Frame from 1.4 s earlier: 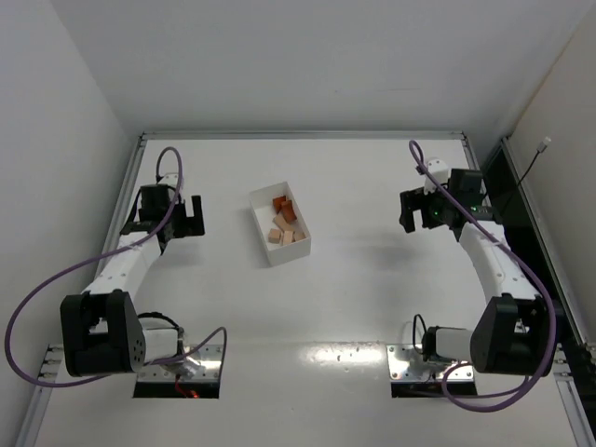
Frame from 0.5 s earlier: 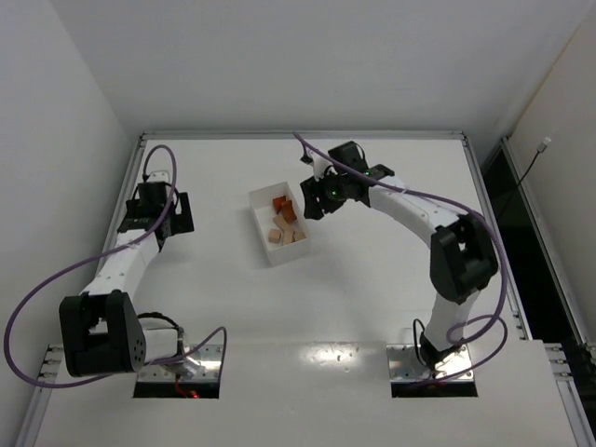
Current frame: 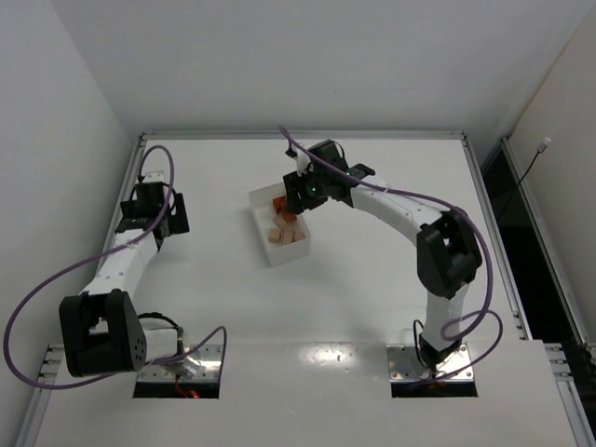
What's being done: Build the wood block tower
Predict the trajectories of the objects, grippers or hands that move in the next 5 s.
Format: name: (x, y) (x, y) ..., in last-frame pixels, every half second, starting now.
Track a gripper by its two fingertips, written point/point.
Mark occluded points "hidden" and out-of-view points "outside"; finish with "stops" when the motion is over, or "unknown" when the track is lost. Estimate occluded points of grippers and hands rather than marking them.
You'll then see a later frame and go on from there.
white plastic bin: (280, 223) (281, 224) (282, 225) (285, 223) (295, 208) (295, 213) (287, 224) (279, 228) (274, 232) (281, 195) (318, 176)
light wood plank: (288, 239) (290, 240) (292, 240) (295, 238) (305, 225) hidden hidden hidden hidden (277, 270) (277, 270)
light wood plank: (283, 223) (283, 225) (284, 226) (286, 225) (299, 216) (292, 219) hidden (253, 250) (243, 263) (239, 266) (239, 266)
red-brown arch block: (289, 211) (288, 212) (288, 213) (288, 213) (290, 206) (279, 212) hidden (243, 255) (231, 262) stops
red-brown wedge block: (279, 203) (277, 205) (275, 206) (275, 207) (283, 201) hidden hidden hidden (256, 255) stops
wood cube with letter H: (274, 236) (276, 237) (279, 238) (280, 239) hidden hidden hidden (265, 270) (256, 270) stops
light wood cube: (299, 237) (301, 237) (303, 237) (304, 237) hidden hidden hidden hidden (261, 284) stops
robot's left gripper: (144, 231)/(178, 226) (144, 234)/(177, 229) (145, 232)/(178, 227) (147, 234)/(180, 229) (146, 230)/(178, 224) (130, 230)/(163, 220) (126, 235)/(159, 224) (130, 241)/(162, 231) (132, 245)/(165, 235) (134, 247)/(166, 237) (134, 233)/(167, 225)
robot's right gripper: (287, 210)/(297, 205) (292, 211)/(301, 206) (299, 222)/(306, 218) (308, 223)/(308, 223) (322, 193)/(322, 193) (305, 213)/(305, 213) (295, 231)/(295, 231) (278, 235)/(278, 235) (275, 245)/(275, 245) (275, 201)/(275, 201) (344, 153)/(344, 153)

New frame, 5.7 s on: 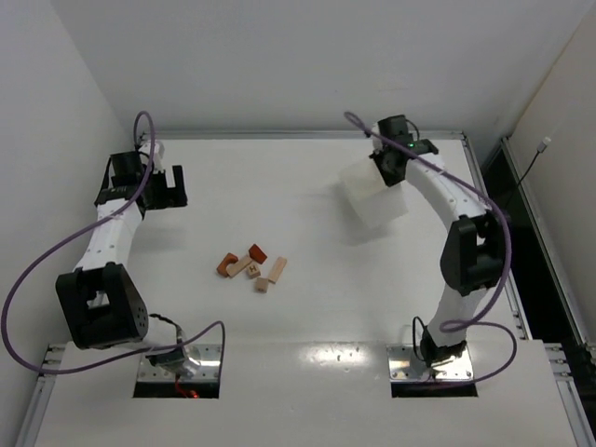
white plastic bin: (373, 192) (405, 174) (425, 170) (429, 169) stops
robot's left gripper: (157, 201)/(188, 199) (163, 187)/(193, 186) (167, 191)/(196, 190) (171, 189)/(200, 189) (174, 190)/(202, 190) (177, 200)/(206, 201) (182, 212)/(211, 213) (177, 218)/(209, 221) (174, 221)/(208, 227) (176, 223)/(208, 231) (164, 224)/(197, 229)
robot's right gripper: (392, 179)/(392, 179) (427, 168)/(427, 168) (447, 169)/(447, 169) (450, 173)/(450, 173) (441, 176)/(465, 174) (412, 163)/(433, 158) (314, 229)/(321, 210) (305, 239)/(312, 233) (269, 255)/(276, 247) (302, 277)/(290, 256) (285, 269)/(267, 254)

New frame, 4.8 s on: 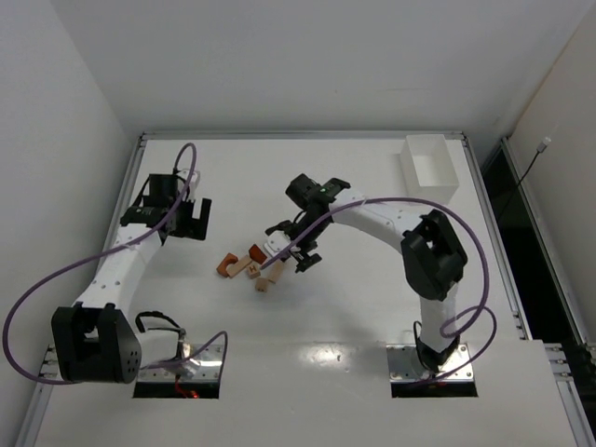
light wood plank: (277, 270) (277, 270) (277, 270) (277, 270) (277, 271) (273, 251) (303, 208) (309, 228) (309, 230) (310, 229) (316, 227)
robot's left gripper: (169, 226)/(202, 232) (160, 221)/(193, 223) (159, 220)/(192, 222) (157, 222)/(189, 223) (156, 221)/(188, 222) (158, 217)/(190, 216) (163, 209)/(196, 207) (164, 209)/(197, 207) (165, 210)/(198, 208) stops
robot's right gripper: (294, 271)/(276, 252) (284, 272)/(269, 260) (286, 275)/(271, 265) (282, 276)/(268, 267) (280, 274)/(275, 272) (277, 260)/(274, 257) (293, 201)/(297, 198) (306, 229)/(311, 229) (301, 224)/(306, 224) (306, 227)/(311, 227) (314, 225)/(319, 225)

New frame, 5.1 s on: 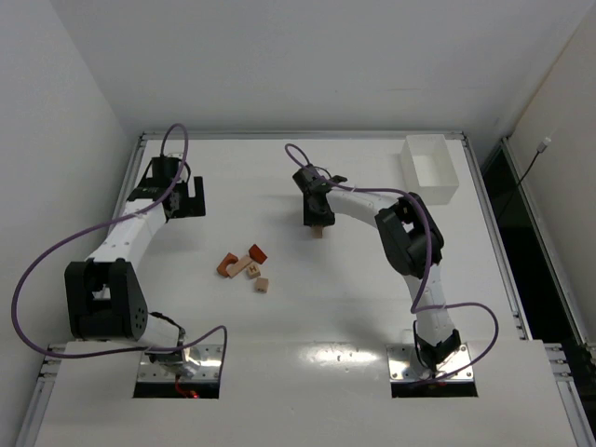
light wood plank: (239, 266) (239, 266) (239, 266) (239, 266) (239, 266) (240, 266) (239, 266) (239, 266) (241, 237) (257, 211) (282, 221)
robot's left gripper: (167, 213)/(199, 211) (176, 216)/(208, 216) (215, 242)/(240, 251) (240, 265)/(246, 269) (235, 272)/(242, 275) (227, 267)/(237, 272) (234, 269)/(244, 275) (239, 267)/(244, 271) (238, 253)/(242, 255) (257, 211)/(262, 212) (286, 224)/(290, 224)
robot's right gripper: (312, 225)/(320, 225) (303, 224)/(324, 221) (353, 192)/(375, 185) (380, 201)/(401, 196) (383, 201)/(403, 198) (378, 203)/(396, 199) (379, 202)/(397, 199) (380, 202)/(398, 198) (378, 201)/(395, 198) (377, 207)/(394, 207) (375, 209)/(391, 210)

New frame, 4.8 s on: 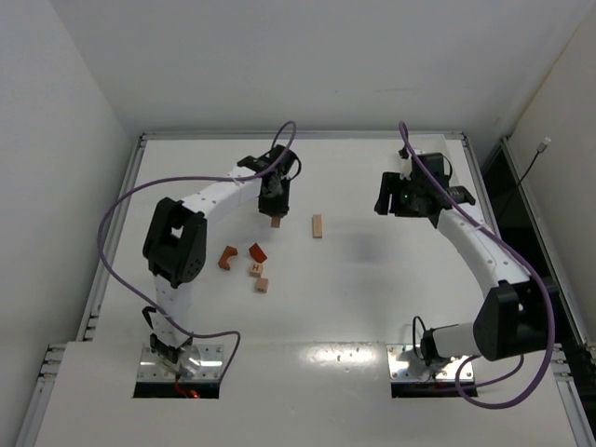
light wood plank: (277, 216) (290, 230) (295, 229) (300, 227) (303, 226) stops
robot's left gripper: (277, 217)/(282, 217) (291, 231)/(296, 231) (300, 228)/(304, 227) (303, 227)/(307, 227) (301, 226)/(314, 226) (298, 220)/(311, 220) (285, 213)/(285, 213) (282, 234)/(283, 235) (292, 227)/(294, 228) (293, 228)/(297, 228) (297, 230)/(301, 230)
robot's right gripper: (376, 208)/(392, 209) (374, 207)/(390, 208) (373, 203)/(390, 204) (373, 203)/(389, 204) (373, 203)/(389, 205) (372, 203)/(388, 204) (365, 210)/(376, 210) stops

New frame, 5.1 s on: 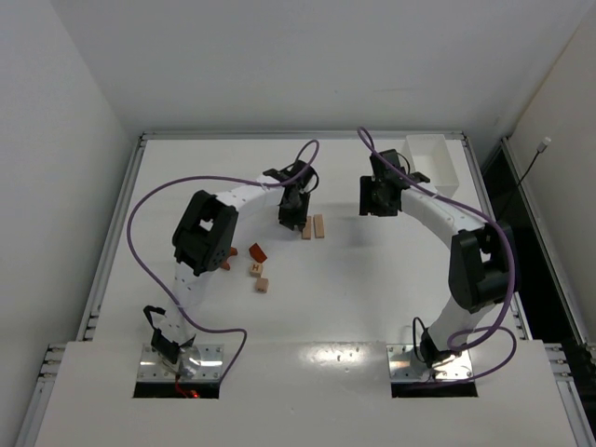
robot's left gripper: (297, 230)/(302, 231) (298, 230)/(303, 230) (300, 229)/(305, 229) (301, 229)/(306, 229) (283, 230)/(289, 231) (186, 170)/(216, 164) (129, 215)/(159, 202) (124, 229)/(153, 215) (127, 233)/(155, 218) stops
robot's right gripper: (362, 213)/(374, 214) (362, 213)/(374, 214) (361, 213)/(373, 214) (360, 214)/(372, 214) (358, 215)/(371, 215) (319, 239)/(334, 213) (264, 258)/(265, 248) (253, 272)/(253, 260) (254, 278)/(254, 266) (251, 274)/(252, 262) (254, 271)/(255, 266)

